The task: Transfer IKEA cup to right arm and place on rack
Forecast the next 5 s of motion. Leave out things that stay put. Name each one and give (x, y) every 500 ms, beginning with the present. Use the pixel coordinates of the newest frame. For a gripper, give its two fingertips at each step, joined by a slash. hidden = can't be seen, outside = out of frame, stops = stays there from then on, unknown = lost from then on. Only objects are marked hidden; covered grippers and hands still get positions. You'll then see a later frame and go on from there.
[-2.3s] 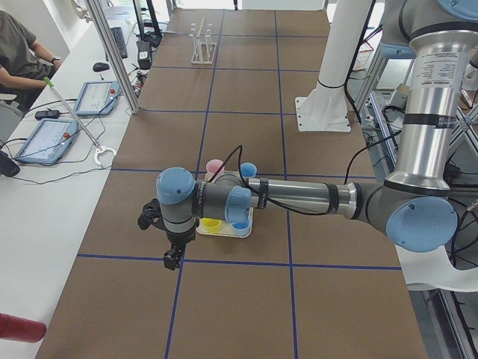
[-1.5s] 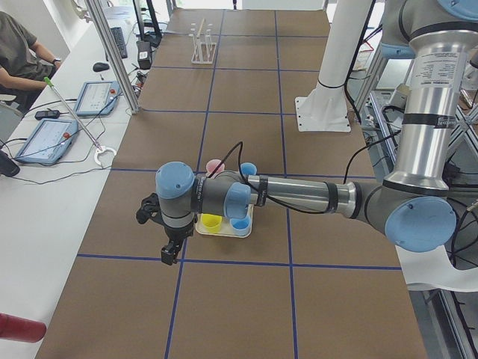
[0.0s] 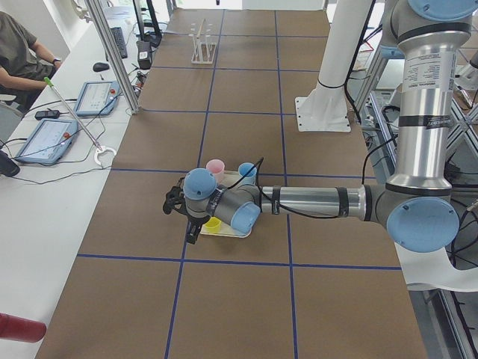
yellow cup: (211, 223) (211, 223) (211, 223) (211, 223) (206, 223) (183, 221) (157, 202) (163, 166) (174, 127) (178, 101) (182, 77)
robot's left gripper: (196, 238)/(205, 215) (203, 236)/(211, 214) (208, 232)/(215, 214) (212, 227)/(214, 221) (211, 224)/(211, 223) (186, 225)/(187, 224) (159, 212)/(160, 212) (164, 178)/(164, 178) (178, 142)/(178, 142) (188, 102)/(188, 101) (189, 83)/(189, 82)
robot's right gripper: (218, 6)/(218, 2) (216, 3)/outside (214, 1)/outside (214, 1)/outside (214, 0)/outside (211, 1)/outside (205, 13)/(207, 9) (202, 34)/(207, 30) (202, 43)/(208, 43) (201, 47)/(208, 51) (201, 43)/(207, 53)

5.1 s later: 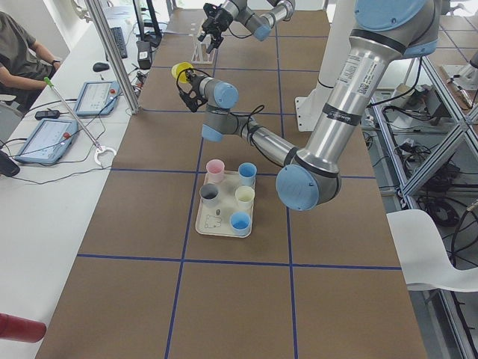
yellow cup: (182, 73) (187, 59) (192, 50) (198, 47) (204, 44) (207, 43) (210, 42) (210, 42) (207, 39) (200, 32) (198, 23)
robot's left gripper: (189, 80)/(189, 79) (195, 65)/(194, 65) (199, 55)/(198, 54) (205, 52)/(204, 52) (211, 50)/(210, 50) (215, 48)/(215, 48) (217, 47)/(216, 47) (221, 50)/(215, 45) (225, 54)/(212, 43) (224, 54)/(211, 42) (216, 54)/(205, 41)
robot's right gripper: (201, 42)/(208, 53) (201, 35)/(207, 50) (201, 32)/(206, 48) (200, 32)/(206, 48) (200, 32)/(206, 49) (201, 33)/(206, 49) (200, 34)/(206, 50) (200, 38)/(204, 49) (197, 36)/(202, 47) (185, 24)/(190, 36) (176, 14)/(181, 23)

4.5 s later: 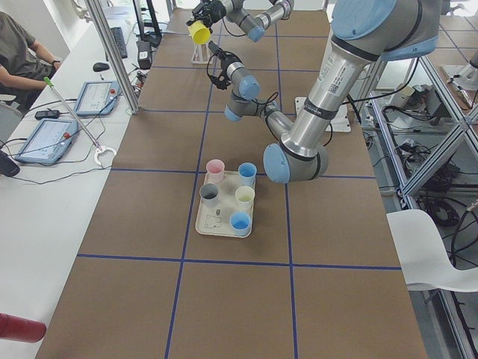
yellow cup: (199, 32) (198, 23) (196, 13) (203, 8) (210, 3) (214, 5) (213, 9) (211, 12) stops
robot's left gripper: (223, 54)/(211, 42) (216, 54)/(205, 41) (214, 57)/(205, 41) (214, 58)/(206, 41) (217, 67)/(213, 47) (211, 83)/(210, 60) (204, 105)/(206, 82) (203, 109)/(206, 85) stops
robot's right gripper: (185, 24)/(190, 35) (176, 14)/(181, 23) (186, 10)/(189, 13) (198, 0)/outside outside (207, 5)/outside (206, 11)/(206, 5) (204, 15)/(204, 9) stops

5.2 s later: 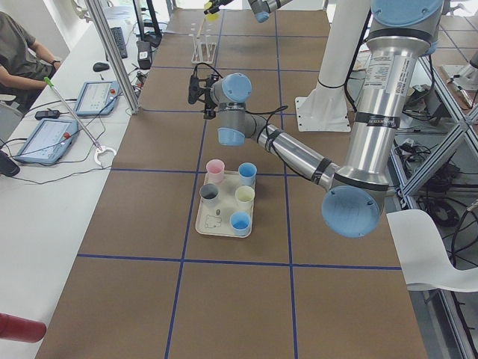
yellow cup: (211, 12) (212, 13) (213, 15) (213, 15) (212, 16) (211, 16) (210, 17) (210, 21) (211, 25) (211, 29) (211, 31)
robot's left gripper: (204, 111)/(206, 88) (204, 112)/(206, 89) (204, 114)/(206, 91) (204, 114)/(206, 91) (204, 115)/(206, 92) (205, 115)/(207, 92) (205, 115)/(207, 91) (205, 115)/(207, 92) (205, 115)/(207, 92) (205, 114)/(207, 91) (201, 122)/(205, 99)

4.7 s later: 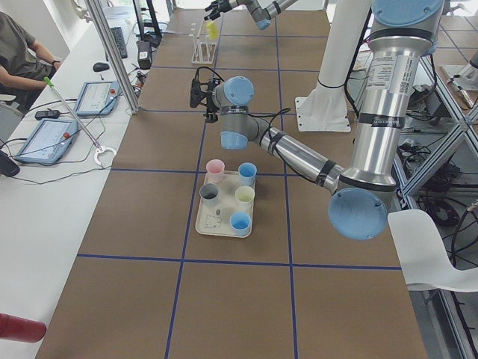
grey cup: (209, 195) (209, 195) (209, 195) (209, 195) (209, 195) (209, 195) (209, 195) (209, 195) (211, 196) (205, 191) (195, 182)
robot's left gripper: (205, 114)/(207, 91) (198, 129)/(203, 106) (195, 155)/(203, 135) (198, 184)/(207, 165) (197, 197)/(206, 180) (202, 201)/(211, 185) (205, 202)/(212, 189) (205, 204)/(211, 193) (206, 205)/(211, 196) (208, 200)/(209, 200) (191, 186)/(191, 186)
robot's right gripper: (205, 20)/(206, 11) (208, 16)/(208, 10) (210, 17)/(210, 13) (205, 22)/(206, 20) (204, 28)/(205, 28) stops

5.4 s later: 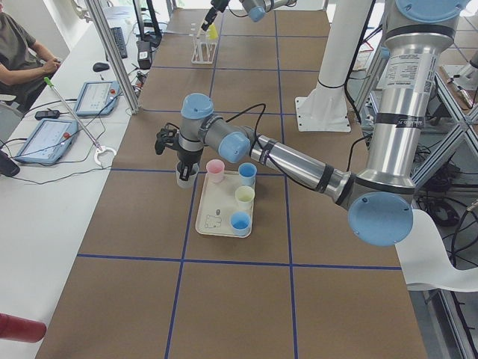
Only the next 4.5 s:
grey cup: (187, 175) (170, 125) (178, 94) (185, 62) (193, 51) (201, 45) (206, 41) (210, 38) (212, 37) (214, 35)
robot's left gripper: (174, 165)/(174, 164) (174, 133)/(174, 132) (186, 102)/(186, 102) (193, 71)/(192, 71) (200, 56)/(200, 56) (210, 51)/(210, 51) (216, 46)/(216, 46) (218, 42)/(218, 42) stops
robot's right gripper: (203, 30)/(205, 32) (202, 30)/(205, 36) (203, 31)/(207, 42) stops

